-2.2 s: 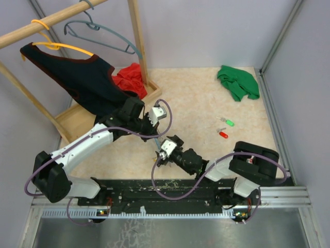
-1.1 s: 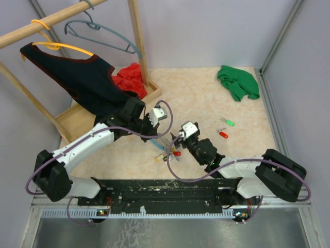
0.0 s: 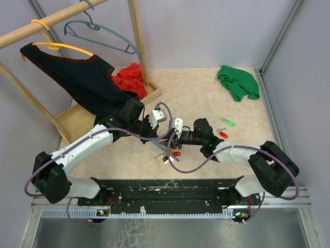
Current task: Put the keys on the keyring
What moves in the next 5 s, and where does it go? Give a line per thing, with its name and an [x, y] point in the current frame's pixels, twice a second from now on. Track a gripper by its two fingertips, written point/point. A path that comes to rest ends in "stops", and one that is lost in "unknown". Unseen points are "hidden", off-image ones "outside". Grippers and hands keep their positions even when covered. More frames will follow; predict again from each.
robot's left gripper: [158, 139]/[158, 139] [158, 140]/[158, 140] [159, 141]/[159, 141] [158, 139]/[159, 141] [153, 141]/[156, 145] [154, 141]/[157, 145] [157, 144]/[159, 149] [158, 143]/[160, 149] [160, 147]/[160, 147] stops
robot's right gripper: [159, 142]/[160, 137] [159, 142]/[160, 139] [159, 141]/[159, 139] [159, 139]/[159, 139] [162, 140]/[162, 140] [161, 139]/[162, 138] [161, 141]/[161, 140] [161, 146]/[161, 145] [161, 146]/[161, 146] [162, 145]/[162, 144] [167, 143]/[168, 138]

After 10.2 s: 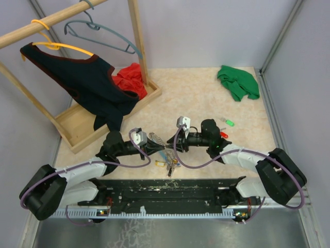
large keyring with blue handle and keys: [164, 152] [164, 152] [164, 152] [164, 152] [164, 153] [164, 155] [165, 157] [169, 149] [170, 145] stops
robot's left gripper: [165, 148]/[165, 148] [165, 150]/[165, 150] [165, 147]/[165, 147] [165, 147]/[165, 147] [165, 147]/[165, 147] [165, 148]/[165, 148] [164, 145]/[164, 148] [161, 144]/[163, 151] [161, 139]/[164, 147] [161, 139]/[163, 144] [164, 139]/[165, 143]
robot's right gripper: [166, 145]/[167, 141] [167, 138]/[168, 135] [169, 147]/[169, 143] [167, 150]/[167, 147] [165, 148]/[166, 144] [165, 148]/[165, 146] [167, 149]/[167, 148] [168, 143]/[168, 142] [169, 136]/[170, 136] [167, 139]/[167, 139] [166, 140]/[166, 140]

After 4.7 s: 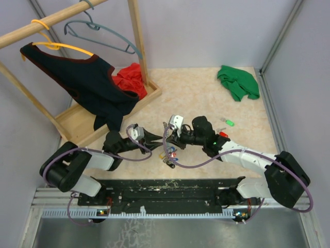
robot's left gripper: [163, 138]/[164, 143] [165, 141]/[165, 143] [165, 142]/[165, 143] [164, 141]/[165, 141] [163, 140]/[164, 143] [162, 137]/[163, 141] [163, 134]/[165, 138] [165, 134]/[166, 137] stops
robot's right gripper: [166, 140]/[166, 140] [166, 141]/[166, 140] [166, 141]/[166, 140] [166, 140]/[166, 140] [166, 140]/[166, 140] [168, 137]/[168, 136] [172, 129]/[173, 129] [172, 132]/[172, 132] [171, 134]/[171, 134] stops

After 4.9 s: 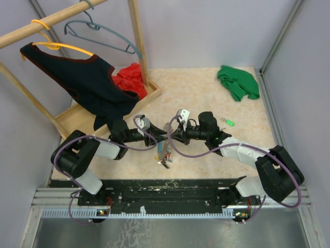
large keyring with blue handle and keys: [165, 144] [165, 144] [164, 144] [164, 144] [162, 144] [158, 144] [159, 143] stops
robot's left gripper: [167, 133]/[168, 138] [167, 136]/[168, 139] [168, 138]/[168, 140] [168, 139]/[168, 139] [164, 137]/[164, 137] [160, 137]/[160, 137] stops
robot's right gripper: [170, 136]/[170, 136] [170, 137]/[170, 137] [169, 138]/[169, 137] [169, 138]/[169, 137] [172, 137]/[180, 125] [182, 130]/[196, 125] [197, 129]/[214, 129] [214, 128]/[227, 130] [216, 129]/[222, 130] [218, 130]/[220, 130] [220, 133]/[220, 133]

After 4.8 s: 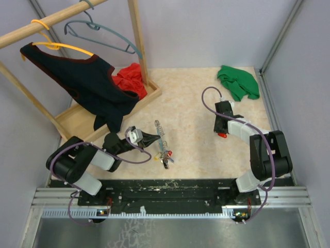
key with red tag: [221, 134] [217, 137] [211, 139] [204, 141] [200, 142] [199, 143] [199, 143] [197, 143] [195, 142] stops
robot's right gripper: [220, 131]/[220, 131] [217, 134]/[218, 134] [212, 144]/[213, 144] [198, 139]/[199, 139] [191, 137]/[199, 133] [197, 140]/[201, 138] [197, 136]/[199, 136] [199, 137]/[199, 137] [194, 138]/[194, 138] [190, 138]/[193, 136] [190, 137]/[195, 136]

